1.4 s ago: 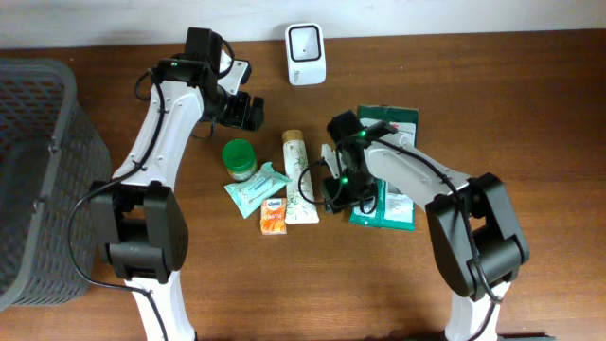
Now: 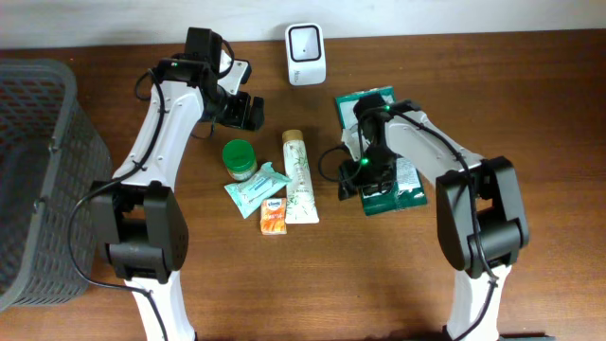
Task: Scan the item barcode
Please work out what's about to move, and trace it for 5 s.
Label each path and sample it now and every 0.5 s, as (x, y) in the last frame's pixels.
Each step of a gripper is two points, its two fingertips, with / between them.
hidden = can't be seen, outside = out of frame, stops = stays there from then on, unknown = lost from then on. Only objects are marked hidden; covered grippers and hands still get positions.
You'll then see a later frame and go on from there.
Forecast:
large green and white pouch: (381, 151) (372, 138) (364, 126) (355, 114) (372, 42) (371, 58) (456, 93) (492, 161) (498, 159) stops
white tube with gold cap: (298, 179) (297, 180) (296, 181) (294, 182) (294, 182) (294, 182) (294, 182) (294, 182) (295, 182) (301, 180) (332, 177)
robot's right gripper: (342, 198)/(363, 194) (388, 142)/(402, 141) (344, 173)/(344, 173) (356, 137)/(356, 137) (381, 53)/(381, 52) (368, 57)/(368, 57) (467, 99)/(467, 99) (498, 152)/(536, 176) (285, 172)/(307, 168) (299, 176)/(300, 176) (327, 177)/(334, 177)

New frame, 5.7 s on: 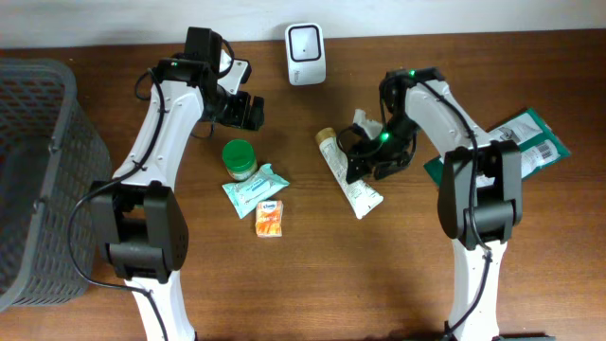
white tube with gold cap: (347, 175) (353, 159) (345, 120) (337, 80) (342, 58) (400, 109) (459, 159) (482, 179) stops
small orange tissue pack: (269, 218) (269, 218) (269, 218) (269, 218) (269, 218) (269, 218) (269, 218) (271, 220) (307, 205) (327, 194) (362, 137)
robot's right gripper: (348, 182)/(372, 178) (352, 164)/(353, 164) (351, 138)/(351, 138) (343, 48)/(344, 48) (335, 53)/(335, 53) (469, 112)/(470, 113) (453, 159)/(478, 173) (271, 214)/(284, 214) (332, 189)/(332, 189) (326, 201)/(337, 203) (365, 125)/(365, 125)

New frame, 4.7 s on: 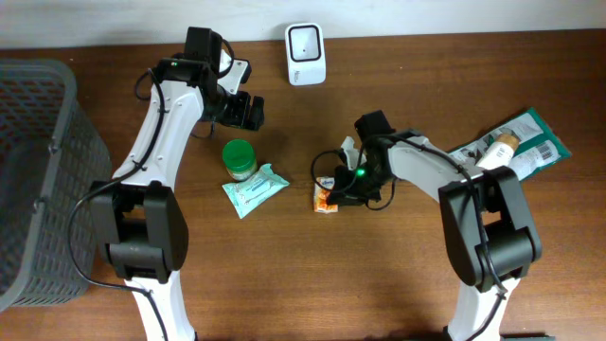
small orange tissue pack: (326, 194) (386, 99) hidden hidden hidden (436, 168) stops
light teal wipes packet: (255, 190) (255, 190) (255, 190) (255, 190) (255, 190) (255, 190) (255, 190) (255, 190) (252, 191) (243, 194) (250, 191)
gray plastic basket: (45, 182) (45, 182) (45, 182) (45, 182) (45, 182) (43, 185) (29, 200) (17, 213) stops
robot's left gripper: (223, 114)/(263, 120) (223, 114)/(263, 120) (224, 114)/(263, 119) (224, 114)/(263, 120) (224, 114)/(263, 120) (224, 114)/(263, 120) (123, 125)/(163, 115) (104, 131)/(145, 118) stops
robot's right gripper: (331, 202)/(331, 202) (386, 113)/(386, 113) (336, 21)/(336, 21) (317, 48)/(317, 48) (430, 115)/(430, 115) (417, 151)/(452, 160) (372, 145)/(408, 146) (294, 157)/(331, 142) (265, 185)/(284, 178) (280, 197)/(280, 197) (247, 197)/(274, 187)

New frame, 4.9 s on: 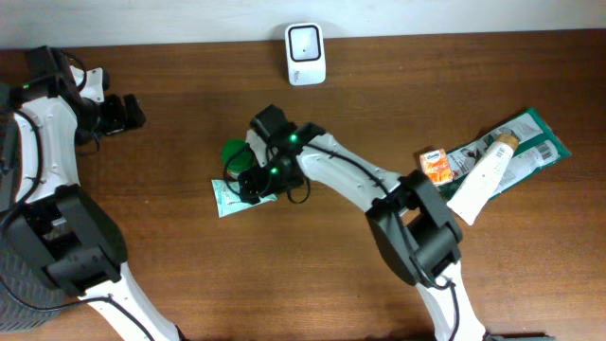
light teal wipes packet: (243, 193) (276, 182) (290, 176) (295, 173) (322, 169) (325, 172) (317, 170) (317, 173) (308, 165) (305, 170) (306, 181)
small jar with green lid: (239, 158) (238, 156) (238, 155) (238, 155) (242, 152) (241, 134) stops
robot's right gripper: (245, 199)/(274, 187) (277, 191)/(278, 191) (324, 151)/(346, 144) (277, 170)/(306, 146) (292, 175)/(301, 165) (310, 168)/(310, 168) (311, 157)/(330, 146) (304, 185)/(320, 164) (296, 170)/(296, 169) (312, 165)/(313, 166) (332, 174)/(332, 174)

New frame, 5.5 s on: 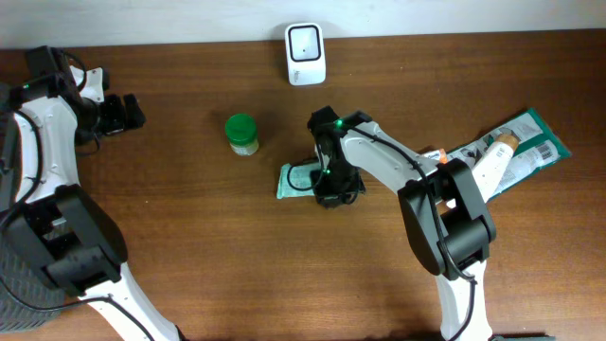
light teal wipes packet: (306, 181) (294, 171) (303, 166) (307, 164) (298, 169) (322, 119) (329, 69) (323, 32) (352, 47) (405, 96) (457, 146)
robot's right gripper: (328, 206)/(329, 206) (296, 145)/(298, 144) (285, 197)/(289, 195) (328, 140)/(352, 137) (307, 164)/(314, 165) (346, 94)/(346, 94) (352, 56)/(352, 56) (320, 9)/(320, 8) (318, 16)/(318, 16) (449, 70)/(450, 70) (461, 143)/(483, 151)

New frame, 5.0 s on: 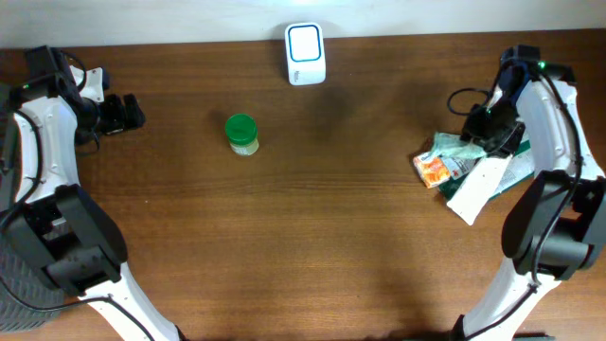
small jar with green lid: (241, 134) (241, 134) (242, 136) (268, 144) (286, 151) (295, 155) (303, 160) (303, 160) (305, 162) (309, 159) (313, 156)
robot's right gripper: (461, 143)/(483, 151) (247, 114)/(286, 96) (220, 135)/(251, 107) (232, 135)/(251, 118) (294, 131)/(314, 116) (286, 156)/(302, 140) (281, 165)/(306, 139) (281, 141)/(322, 152) (296, 167)/(316, 149) (288, 152)/(322, 155) (305, 163)/(315, 145)

